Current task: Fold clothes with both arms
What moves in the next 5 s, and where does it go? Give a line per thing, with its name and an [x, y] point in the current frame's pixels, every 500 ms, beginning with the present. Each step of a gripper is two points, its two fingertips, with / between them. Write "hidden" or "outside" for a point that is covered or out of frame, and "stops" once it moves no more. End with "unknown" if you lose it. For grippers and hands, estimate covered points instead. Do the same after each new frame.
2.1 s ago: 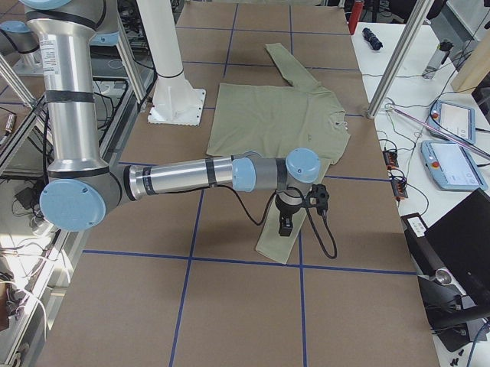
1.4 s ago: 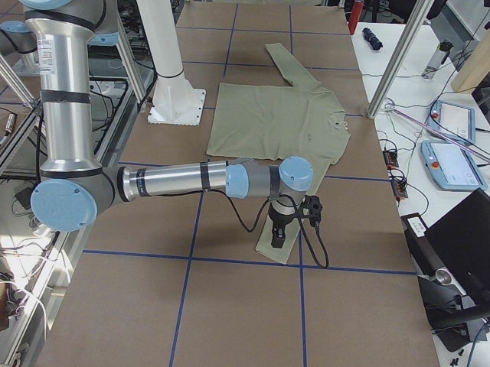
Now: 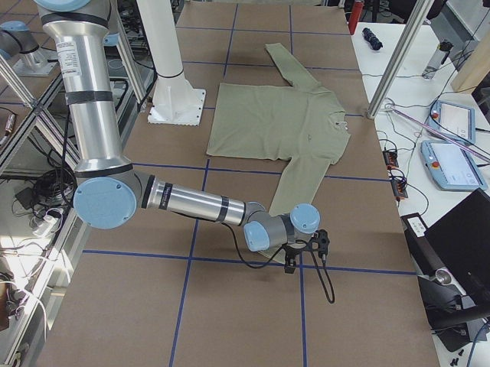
olive green long-sleeve shirt: [284, 132] [284, 132] [284, 132] [284, 131] [284, 130] [283, 126] [282, 122] stops
robot's left gripper: outside outside outside outside outside outside outside outside outside/[283, 2] [283, 18]/[282, 23] [285, 31]/[285, 36]
robot's right gripper: [288, 244]/[287, 267] [282, 246]/[281, 268] [282, 248]/[281, 261] [283, 250]/[283, 251] [286, 228]/[286, 229] [292, 169]/[292, 170] [298, 104]/[297, 105] [297, 77]/[297, 78] [297, 64]/[294, 74] [297, 55]/[291, 69] [293, 78]/[285, 93]

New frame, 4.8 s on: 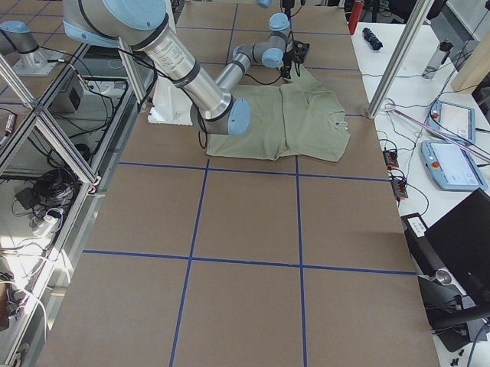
robot's left gripper: [285, 27]/[285, 32] [283, 35]/[283, 40] [280, 41]/[281, 45] stops
robot's right gripper: [295, 64]/[289, 79] [289, 91]/[281, 108] [286, 98]/[278, 115] [286, 99]/[278, 115] [286, 99]/[278, 115] [286, 99]/[278, 116] [286, 100]/[278, 117] stops

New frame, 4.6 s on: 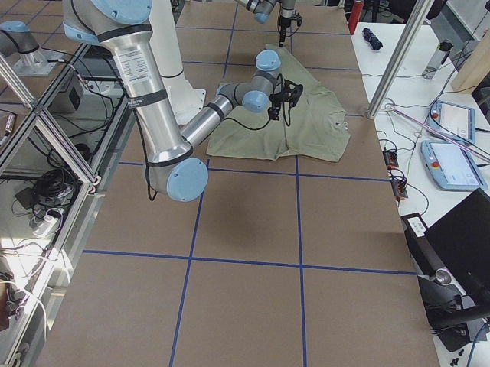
robot's left gripper: [280, 44]/[280, 48] [280, 44]/[280, 48] [279, 43]/[279, 47] [279, 44]/[279, 47] [279, 45]/[279, 45] [283, 45]/[283, 46] [292, 65]/[292, 66] [307, 98]/[307, 98] [303, 110]/[306, 112] [291, 93]/[297, 95] [279, 74]/[283, 75]
robot's right gripper: [286, 103]/[278, 119] [286, 103]/[278, 120] [286, 104]/[278, 120] [286, 104]/[277, 121] [286, 106]/[277, 122] [289, 110]/[280, 127] [297, 133]/[289, 152] [296, 146]/[289, 166] [296, 147]/[289, 167] [286, 135]/[279, 153] [258, 120]/[249, 136]

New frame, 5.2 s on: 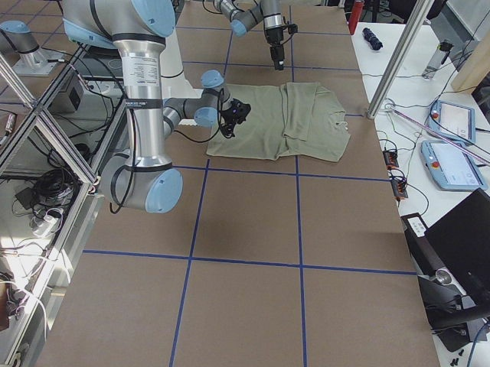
robot's left gripper: [277, 71]/[281, 72] [276, 70]/[280, 71] [276, 71]/[279, 72] [275, 71]/[279, 72] [275, 71]/[279, 72] [271, 72]/[275, 73] [241, 78]/[245, 82] [227, 81]/[230, 86] [222, 82]/[224, 87] [222, 84]/[223, 87] [222, 82]/[222, 82]
robot's right gripper: [244, 122]/[234, 136] [222, 136]/[212, 150] [216, 145]/[205, 158] [213, 149]/[205, 157] [211, 150]/[208, 153] [211, 147]/[210, 147] stops

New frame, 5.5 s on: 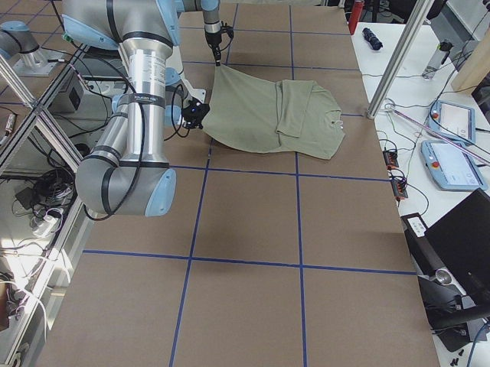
olive green long-sleeve shirt: [272, 115] [276, 114] [280, 114] [284, 114] [291, 115] stops
robot's left gripper: [218, 67]/[218, 67] [210, 58]/[210, 58] [232, 57]/[232, 57] [275, 60]/[275, 60] [307, 65]/[307, 65] [318, 69]/[318, 69] stops
robot's right gripper: [202, 129]/[202, 129] [189, 121]/[189, 121] [212, 117]/[212, 118] [264, 123]/[264, 123] [302, 134]/[302, 134] [317, 141]/[317, 141] [320, 142]/[320, 142] [307, 134]/[304, 142] [279, 131]/[272, 140] [270, 138]/[262, 146] [262, 140]/[254, 149]

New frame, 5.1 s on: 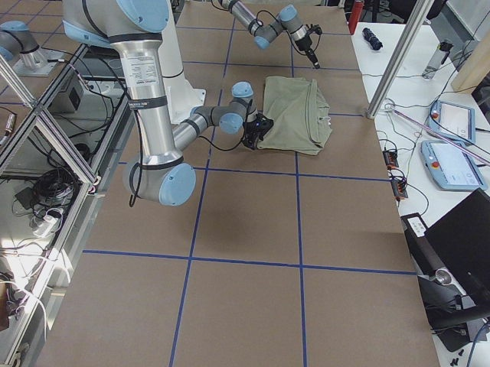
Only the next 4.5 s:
robot's right gripper: [261, 141]/[253, 149] [257, 144]/[254, 148] [254, 144]/[254, 144] [254, 143]/[252, 146] [257, 143]/[250, 149] [258, 145]/[255, 149] [261, 143]/[257, 147] [263, 143]/[258, 148] [262, 144]/[262, 144] [243, 139]/[242, 140]

